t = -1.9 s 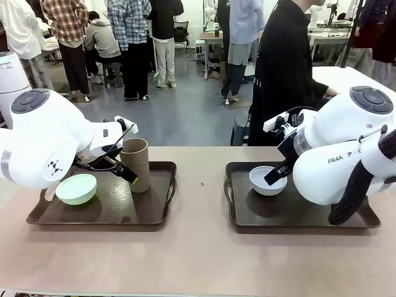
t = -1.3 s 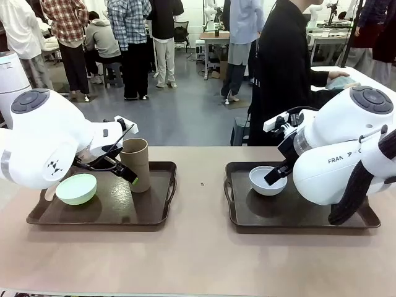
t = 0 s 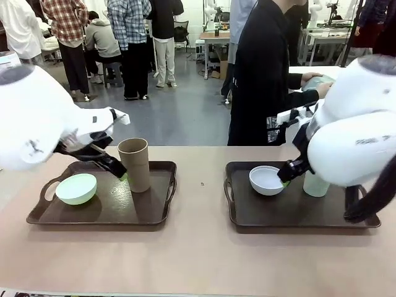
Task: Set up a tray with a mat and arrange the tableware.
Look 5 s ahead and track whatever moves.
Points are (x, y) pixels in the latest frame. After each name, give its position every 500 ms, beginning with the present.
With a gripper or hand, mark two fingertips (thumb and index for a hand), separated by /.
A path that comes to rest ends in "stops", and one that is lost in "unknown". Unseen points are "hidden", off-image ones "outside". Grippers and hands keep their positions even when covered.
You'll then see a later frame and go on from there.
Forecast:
light blue cloth mat: (322, 86) (316, 91) (310, 96) (276, 101) (225, 102) (182, 100) (158, 105) (146, 113) (137, 121) (130, 124) (126, 125)
hand on the left: (334, 83)/(334, 90) (316, 87)/(316, 94) (299, 91)/(299, 97) (262, 93)/(261, 99) (213, 92)/(211, 97) (176, 89)/(177, 93) (153, 93)/(158, 96) (137, 100)/(143, 103) (123, 109)/(127, 111) (113, 113)/(116, 116) (107, 113)/(109, 118)
hand on the right: (322, 75)/(319, 80) (319, 80)/(318, 84) (315, 84)/(318, 88) (286, 91)/(289, 95) (236, 93)/(240, 101) (192, 95)/(195, 103) (167, 102)/(170, 110) (157, 110)/(161, 119) (152, 115)/(157, 123) (148, 117)/(154, 124) (146, 117)/(152, 124)
robot's left gripper: (121, 179)/(100, 166) (85, 205)/(61, 195) (90, 173)/(74, 171) (82, 155)/(70, 161) (77, 137)/(80, 163) (79, 136)/(81, 163) (66, 122)/(72, 150) (75, 128)/(79, 156) stops
robot's right gripper: (312, 171)/(286, 182) (364, 178)/(330, 188) (341, 182)/(319, 181) (337, 177)/(326, 168) (341, 153)/(361, 118) stops

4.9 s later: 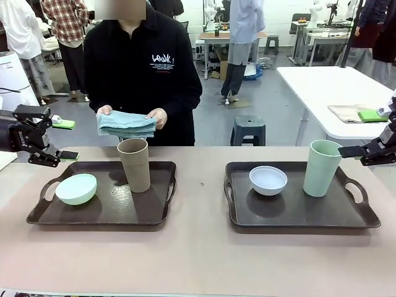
light blue cloth mat: (127, 125) (124, 125) (127, 123) (128, 117) (130, 108) (135, 106) (143, 110) (146, 112) (141, 113) (141, 112) (147, 104)
hand on the left: (108, 113)/(110, 118) (105, 114)/(108, 118) (112, 110)/(111, 114) (114, 97)/(112, 102) (120, 82)/(118, 87) (131, 82)/(133, 86) (132, 80)/(131, 84) (135, 77)/(132, 85) (137, 80)/(133, 89) (133, 81)/(133, 88) (118, 85)/(125, 90)
hand on the right: (146, 117)/(152, 124) (144, 115)/(150, 123) (146, 115)/(153, 122) (149, 115)/(153, 124) (145, 102)/(143, 109) (139, 84)/(136, 87) (141, 81)/(141, 87) (138, 82)/(138, 87) (136, 84)/(135, 89) (142, 84)/(140, 89) (165, 78)/(164, 82)
robot's left gripper: (74, 127)/(78, 156) (74, 127)/(78, 156) (74, 129)/(77, 157) (37, 134)/(22, 141) (38, 139)/(25, 147) (64, 128)/(43, 133) (77, 134)/(55, 138) (76, 137)/(55, 142) (77, 146)/(55, 152) (76, 150)/(52, 156) (73, 165)/(47, 169)
robot's right gripper: (342, 152)/(360, 117) (342, 152)/(360, 117) (340, 152)/(358, 119) (278, 107)/(272, 97) (287, 108)/(283, 96) (249, 107)/(241, 122) (223, 106)/(214, 124) (209, 100)/(203, 118) (179, 107)/(179, 125) (177, 105)/(177, 122) (171, 136)/(172, 150)

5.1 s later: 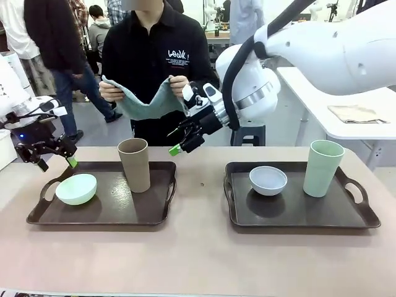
light green bowl: (76, 189) (76, 189) (76, 189) (76, 189) (76, 189) (76, 189) (77, 189) (83, 185) (80, 171) (73, 154) (68, 141)
tall brown cup: (135, 165) (135, 165) (135, 165) (135, 165) (135, 165) (133, 164) (131, 163) (132, 162) (133, 151) (134, 138) (134, 128)
light blue cloth mat: (148, 103) (142, 88) (140, 94) (130, 97) (140, 96) (142, 94) (129, 92) (133, 97) (134, 99) (133, 100) (131, 105)
hand on the left: (115, 85)/(123, 91) (97, 67)/(103, 73) (104, 44)/(107, 50) (129, 40)/(123, 48) (126, 55)/(129, 62) (118, 52)/(117, 58) (113, 37)/(112, 44) (120, 40)/(117, 46) (113, 47)/(111, 52) (101, 52)/(101, 57) (87, 62)/(88, 67)
hand on the right: (171, 77)/(170, 80) (183, 68)/(180, 72) (176, 88)/(172, 93) (139, 60)/(135, 63) (136, 46)/(132, 49) (148, 49)/(143, 53) (149, 58)/(145, 61) (132, 48)/(128, 51) (143, 50)/(139, 53) (161, 55)/(157, 59) (176, 67)/(173, 71)
robot's left gripper: (73, 167)/(47, 170) (71, 175)/(43, 177) (71, 175)/(44, 177) (74, 182)/(47, 184) (80, 188)/(54, 189) (77, 192)/(64, 192) (73, 191)/(68, 192) (72, 189)/(70, 189) (73, 187)/(72, 187) (68, 171)/(67, 171) (52, 141)/(51, 141)
robot's right gripper: (168, 140)/(169, 153) (149, 147)/(150, 161) (151, 146)/(152, 159) (146, 152)/(146, 166) (141, 155)/(141, 169) (133, 163)/(134, 173) (130, 163)/(131, 172) (131, 165)/(131, 170) (134, 156)/(136, 168) (128, 130)/(129, 143) (135, 126)/(137, 143)

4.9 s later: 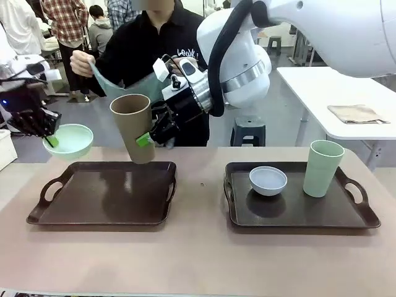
light green bowl: (68, 141) (67, 139) (66, 137) (66, 136) (66, 136) (66, 136) (66, 136) (66, 136) (67, 139) (76, 156) (81, 161)
tall brown cup: (134, 127) (134, 128) (134, 129) (134, 129) (134, 129) (134, 129) (134, 129) (134, 129) (135, 131) (143, 143) (142, 148)
light blue cloth mat: (133, 101) (124, 121) (116, 145) (108, 175) (104, 195) (104, 205) stops
hand on the left: (91, 57)/(93, 62) (69, 83)/(67, 88) (45, 118)/(40, 122) (20, 172)/(16, 176) (15, 191)/(12, 195) (52, 165)/(52, 172) (78, 157)/(70, 162) (88, 151)/(83, 156) (124, 135)/(124, 143) (129, 135)/(128, 145) (128, 135)/(127, 145)
hand on the right: (175, 59)/(172, 64) (178, 96)/(177, 101) (179, 134)/(180, 140) (170, 174)/(174, 180) (167, 191)/(171, 201) (181, 166)/(185, 176) (179, 156)/(183, 160) (177, 152)/(179, 157) (170, 137)/(166, 144) outside (157, 140)/(157, 145)
robot's left gripper: (55, 146)/(53, 146) (50, 139)/(48, 139) (51, 141)/(50, 141) (51, 140)/(50, 140) (51, 140)/(50, 140) (51, 140)/(50, 140) (51, 140)/(50, 140) (51, 140)/(50, 140) (51, 140)/(50, 140) (62, 162)/(61, 162) (67, 164)/(66, 164)
robot's right gripper: (135, 125)/(137, 142) (133, 126)/(135, 143) (135, 126)/(137, 144) (134, 127)/(137, 144) (134, 127)/(137, 144) (134, 127)/(137, 144) (134, 127)/(137, 144) (134, 127)/(136, 144) (134, 127)/(136, 144) (143, 142)/(146, 158) (142, 145)/(145, 161)

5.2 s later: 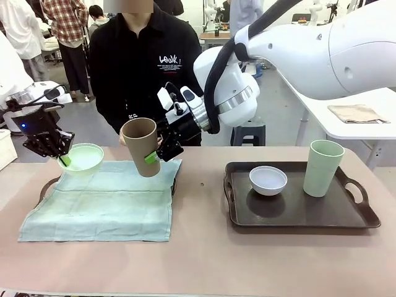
light green bowl: (80, 160) (90, 166) (93, 173) (96, 178) (97, 181) stops
tall brown cup: (142, 146) (131, 154) (130, 161) (129, 167) stops
hand on the left: (128, 135)/(127, 145) outside outside outside outside (270, 123)/(270, 127) (306, 124)/(303, 128) (330, 120)/(327, 127) (355, 117)/(351, 126) (365, 118)/(368, 124) (370, 113)/(377, 121)
hand on the right: (157, 139)/(157, 144) outside outside (233, 118)/(233, 124) outside outside outside outside outside outside outside
robot's left gripper: (67, 164)/(66, 164) (77, 171)/(76, 171) (85, 185)/(83, 185) (83, 182)/(82, 182) (85, 187)/(83, 187) (89, 187)/(81, 188) (84, 182)/(64, 185) (67, 168)/(38, 172) (73, 148)/(43, 145) (83, 149)/(53, 141) (81, 148)/(50, 142)
robot's right gripper: (141, 144)/(145, 161) (130, 151)/(135, 168) (127, 159)/(132, 175) (127, 165)/(132, 179) (128, 165)/(133, 179) (131, 166)/(136, 181) (140, 160)/(143, 173) (151, 159)/(152, 173) (189, 172)/(172, 176) (235, 191)/(197, 193) (233, 194)/(197, 195)

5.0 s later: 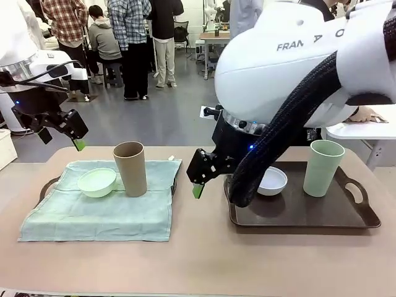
beige cloth mat: (358, 114) (354, 108) hidden hidden hidden (316, 103) (291, 107) (273, 112) (272, 116) (282, 123) (285, 125)
hand on the left: (370, 113)/(377, 121) (369, 110)/(371, 114) outside outside outside (308, 96)/(308, 103) (277, 99)/(273, 107) (258, 102)/(253, 109) (257, 106)/(252, 113) (264, 112)/(257, 119) (266, 113)/(259, 120)
hand on the right: outside outside outside outside outside (310, 89)/(321, 94) (295, 93)/(301, 98) (289, 100)/(292, 104) (292, 106)/(295, 111) (306, 112)/(309, 118) (310, 113)/(314, 120)
robot's left gripper: (81, 148)/(50, 142) (81, 148)/(50, 142) (82, 145)/(52, 139) (91, 144)/(59, 143) (86, 124)/(63, 138) (81, 117)/(64, 136) (36, 62)/(47, 104) (53, 69)/(58, 108) (47, 67)/(51, 105) (49, 69)/(54, 107) (50, 69)/(54, 107)
robot's right gripper: (233, 194)/(197, 195) (232, 193)/(196, 195) (243, 181)/(207, 179) (295, 161)/(255, 153) (313, 146)/(290, 123) (328, 143)/(317, 112) (383, 114)/outside (379, 117)/outside stops

